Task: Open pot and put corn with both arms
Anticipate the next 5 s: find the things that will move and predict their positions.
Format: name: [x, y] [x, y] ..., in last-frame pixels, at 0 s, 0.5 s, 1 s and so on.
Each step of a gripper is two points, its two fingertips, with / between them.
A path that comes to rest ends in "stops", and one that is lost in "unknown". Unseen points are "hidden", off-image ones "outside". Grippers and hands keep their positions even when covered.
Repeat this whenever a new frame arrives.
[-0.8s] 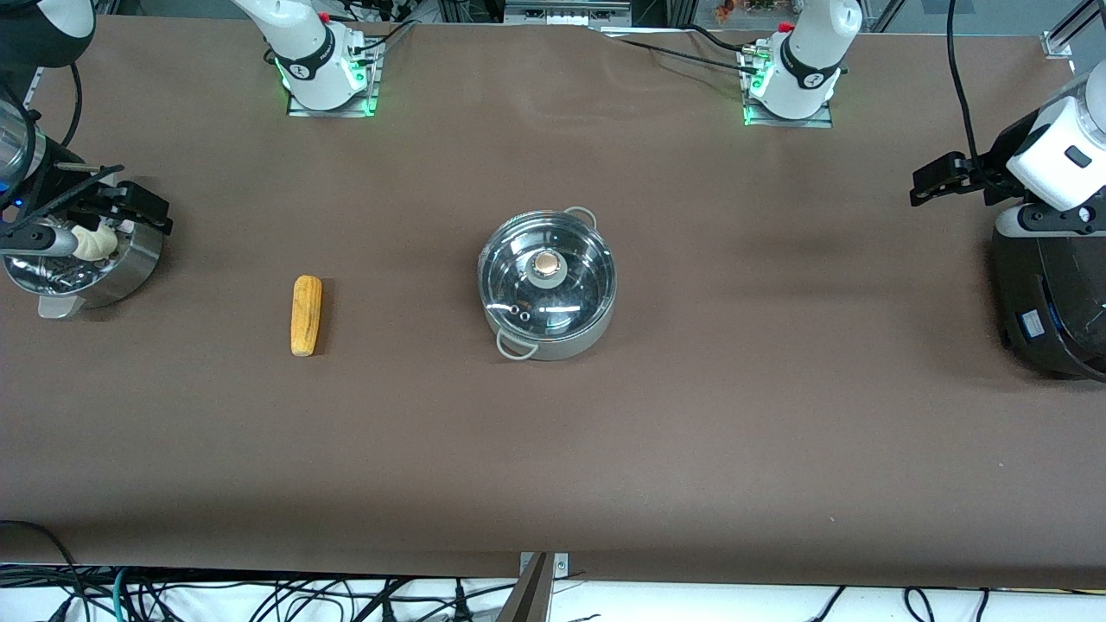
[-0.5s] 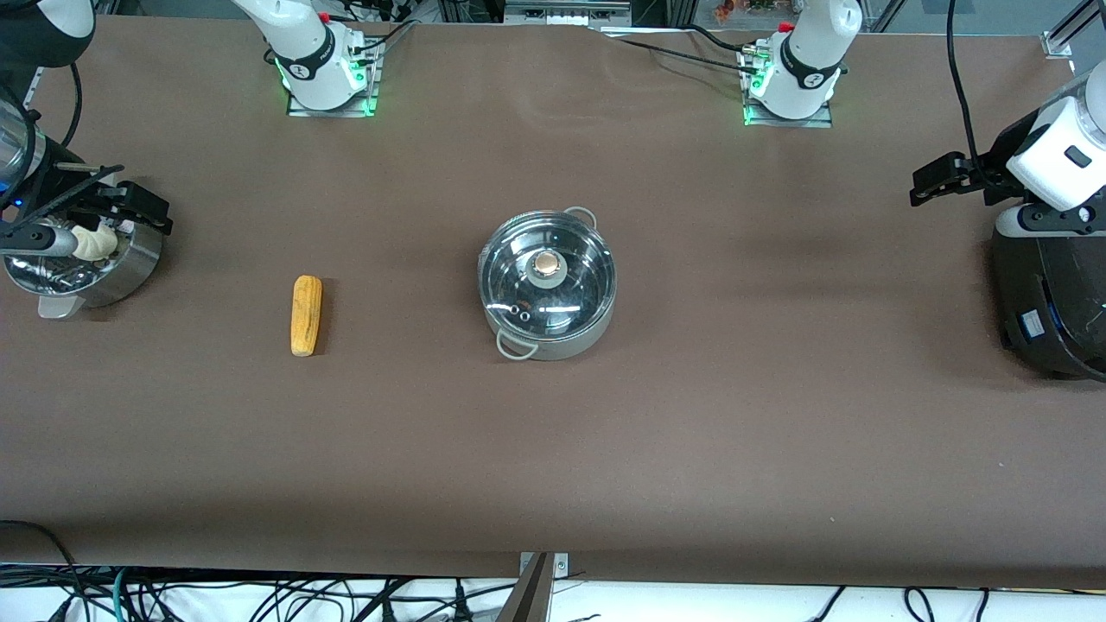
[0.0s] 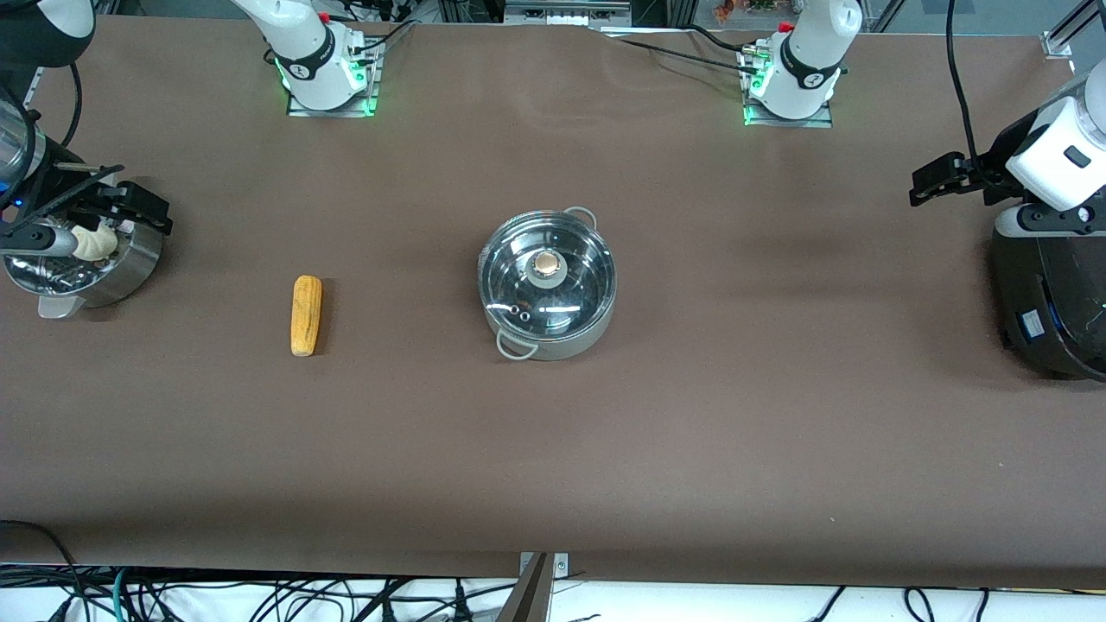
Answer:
glass pot lid with knob: [546, 273] [546, 273] [546, 273] [546, 273] [546, 273] [546, 273] [546, 273] [546, 273] [546, 273] [546, 273] [576, 276]
robot's left gripper: [914, 199]/[982, 198] [914, 199]/[982, 198] [914, 199]/[982, 198] [912, 198]/[980, 198] [874, 198]/[941, 194] [776, 217]/[835, 206] [593, 232]/[648, 218] [523, 249]/[575, 238] [522, 267]/[573, 257] [530, 270]/[562, 264] [534, 274]/[561, 269]
robot's right gripper: [100, 225]/[166, 229] [100, 225]/[166, 229] [100, 225]/[167, 229] [101, 225]/[168, 229] [102, 225]/[168, 229] [140, 231]/[202, 233] [241, 293]/[290, 298] [276, 304]/[319, 308] [295, 307]/[315, 308] [282, 307]/[303, 308] [270, 301]/[288, 302]

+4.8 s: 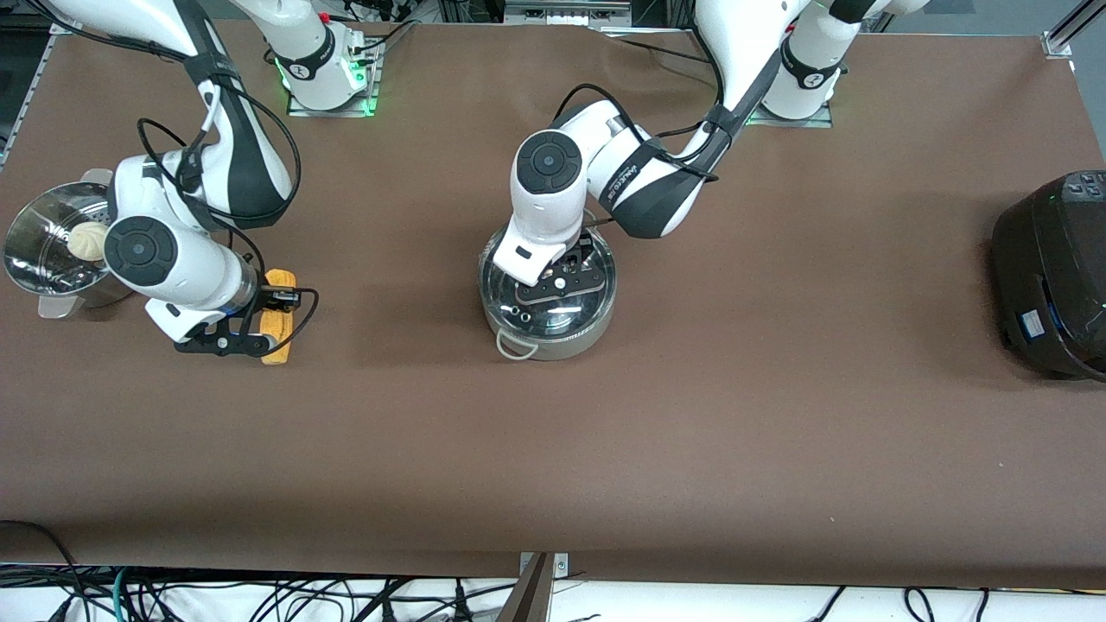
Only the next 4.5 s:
yellow corn cob: [278, 316] [376, 302] [473, 289] [550, 280] [560, 287] [570, 292] stops
glass pot lid with knob: [546, 273] [644, 284] [742, 294] [815, 302] [805, 298] stops
robot's left gripper: [533, 272]/[560, 267] [600, 275]/[631, 269] [797, 283]/[827, 284] [804, 293]/[828, 297] [792, 287]/[815, 292] [800, 289]/[847, 298] [887, 254]/[952, 266] [919, 216]/[990, 216] stops
robot's right gripper: [268, 307]/[285, 307] [315, 283]/[332, 283] [472, 262]/[488, 261] [543, 276]/[558, 275] [550, 286]/[567, 286] [530, 292]/[576, 292] [424, 304]/[475, 312] [238, 288]/[290, 305] [85, 237]/[154, 242] [73, 224]/[141, 226]

